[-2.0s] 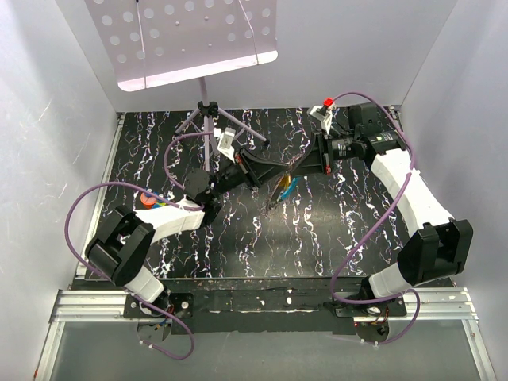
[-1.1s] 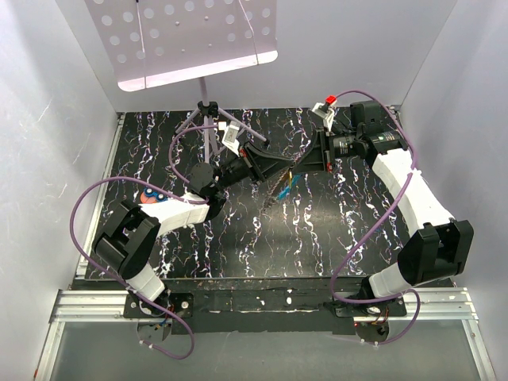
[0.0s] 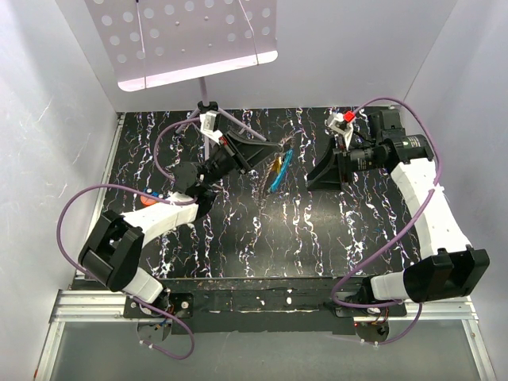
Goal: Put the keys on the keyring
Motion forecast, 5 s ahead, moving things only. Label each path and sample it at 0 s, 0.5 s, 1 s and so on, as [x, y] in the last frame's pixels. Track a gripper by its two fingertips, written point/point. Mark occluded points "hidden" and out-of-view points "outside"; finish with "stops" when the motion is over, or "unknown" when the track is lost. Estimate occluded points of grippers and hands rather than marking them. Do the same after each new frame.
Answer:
metal keyring with blue handle: [278, 168] [275, 166] [273, 164] [271, 171] [278, 192] [279, 184] [282, 178] [282, 181] [281, 182] [281, 183] [283, 188]
yellow key: [277, 164] [273, 161] [268, 159] [268, 165] [275, 187] [279, 180] [284, 173] [287, 171] [287, 172] [285, 174] [283, 182]
robot's left gripper: [279, 144]/[278, 145] [273, 132]/[272, 132] [275, 138]/[274, 138] [275, 144]/[274, 144] [283, 177]/[283, 177] [283, 165]/[283, 165] [284, 155]/[284, 155] [286, 155]/[286, 156] [286, 154]/[286, 155] [286, 154]/[286, 155] [274, 151]/[276, 165]
robot's right gripper: [307, 187]/[306, 176] [314, 183]/[313, 172] [316, 184]/[315, 173] [316, 184]/[315, 173] [320, 185]/[321, 175] [307, 181]/[305, 169] [296, 163]/[296, 156] [289, 161]/[290, 155] [286, 161]/[287, 158] [286, 159]/[286, 159] [288, 170]/[288, 170]

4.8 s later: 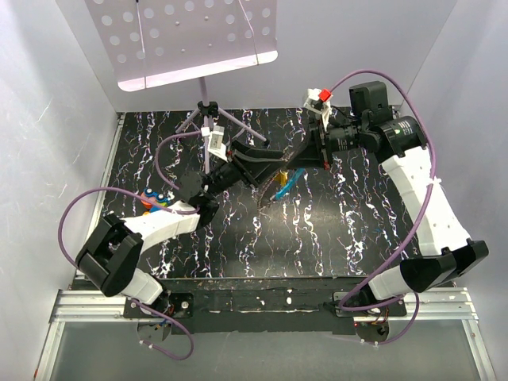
metal keyring with blue handle: [282, 182] [284, 199] [289, 209] [291, 211] [287, 210] [285, 209] [283, 208] [283, 207] [282, 197] stops
yellow key: [282, 177] [286, 193] [293, 201] [293, 199] [291, 201] [288, 202] [286, 201] [285, 198] [286, 189] stops
robot's left gripper: [283, 153]/[285, 160] [268, 159]/[267, 182] [279, 180]/[277, 190] [286, 185]/[286, 193] [287, 187]/[287, 193] [288, 188]/[289, 193] [288, 190]/[288, 192] [284, 191]/[284, 192] [283, 177]/[284, 178] stops
robot's right gripper: [286, 164]/[286, 164] [290, 182]/[290, 182] [293, 191]/[293, 191] [290, 190]/[290, 190] [289, 191]/[289, 191] [288, 191]/[288, 191] [288, 192]/[288, 192] [292, 196]/[290, 187] [290, 186]/[290, 184] [290, 183]/[288, 178] [286, 179]/[285, 175]

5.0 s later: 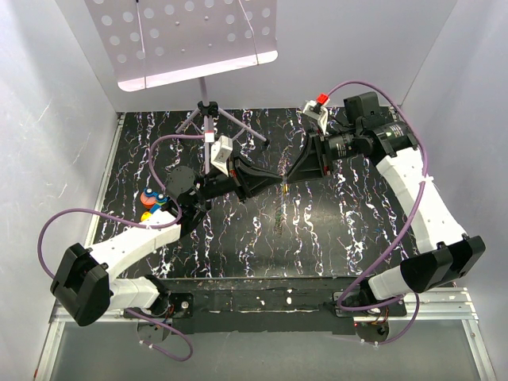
metal keyring with blue handle: [282, 195] [280, 193] [280, 194] [276, 191] [278, 190] [277, 190] [277, 190] [277, 190] [276, 190] [272, 191] [269, 188]
yellow key: [286, 187] [286, 187] [280, 187] [280, 183] [281, 184] [278, 185] stops
robot's left gripper: [282, 176]/[282, 177] [282, 174]/[282, 175] [280, 174]/[280, 175] [278, 169]/[278, 170] [279, 172]/[279, 173] [279, 171]/[279, 172] [279, 171]/[279, 172] [278, 169]/[279, 170] [277, 169]/[277, 170] [272, 170]/[272, 171] [273, 171]/[273, 172]
robot's right gripper: [286, 179]/[285, 175] [285, 178]/[285, 178] [284, 178]/[284, 178] [283, 176]/[283, 176] [293, 177]/[290, 173] [285, 178]/[284, 177] [283, 177]/[282, 175] [281, 176]/[281, 176] [279, 176]/[279, 176] [279, 176]/[279, 176] [276, 178]/[276, 178]

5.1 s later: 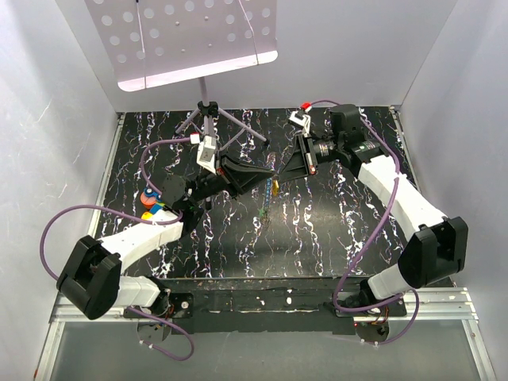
metal keyring with blue handle: [268, 187] [273, 192] [271, 188] [271, 187] [267, 188] [266, 183] [260, 179] [266, 185] [264, 192] [304, 185] [324, 168]
yellow key: [275, 187] [275, 186] [272, 184] [269, 186] [270, 185] [268, 182] [265, 176] [270, 180] [270, 186] [307, 181] [327, 155]
robot's left gripper: [272, 170]/[273, 171] [272, 171]/[272, 172] [270, 170]/[270, 171] [270, 170]/[270, 171] [269, 168]/[269, 170] [268, 166]/[268, 167] [266, 158]/[266, 159] [267, 160]/[267, 160] [268, 170]/[268, 171] [303, 167]/[303, 167] [324, 151]/[325, 151]
robot's right gripper: [274, 179]/[274, 179] [277, 177]/[277, 177] [279, 176]/[278, 173] [273, 179]/[273, 178] [272, 179]/[272, 179] [269, 177]/[269, 177] [265, 168]/[265, 168] [273, 163]/[274, 162] [315, 175]/[319, 164] [331, 185]/[336, 176] [343, 184]/[350, 176]

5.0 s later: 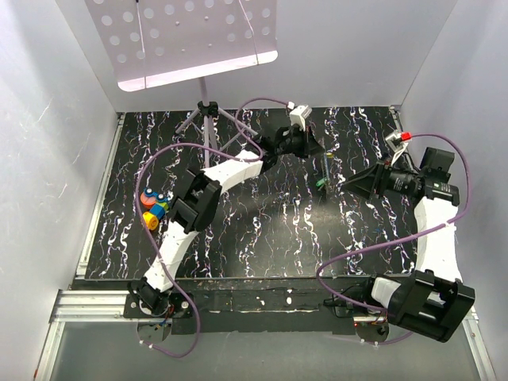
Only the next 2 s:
metal keyring with blue handle: [325, 169] [319, 160] stops
yellow key: [329, 155] [313, 154] stops
robot's left gripper: [324, 150]/[325, 151] [318, 151]/[333, 156] [253, 160]/[274, 178] [193, 170]/[221, 177] [182, 173]/[211, 177]
robot's right gripper: [342, 185]/[349, 177] [347, 185]/[356, 178] [352, 185]/[366, 177] [357, 173]/[373, 166] [363, 163]/[383, 164]

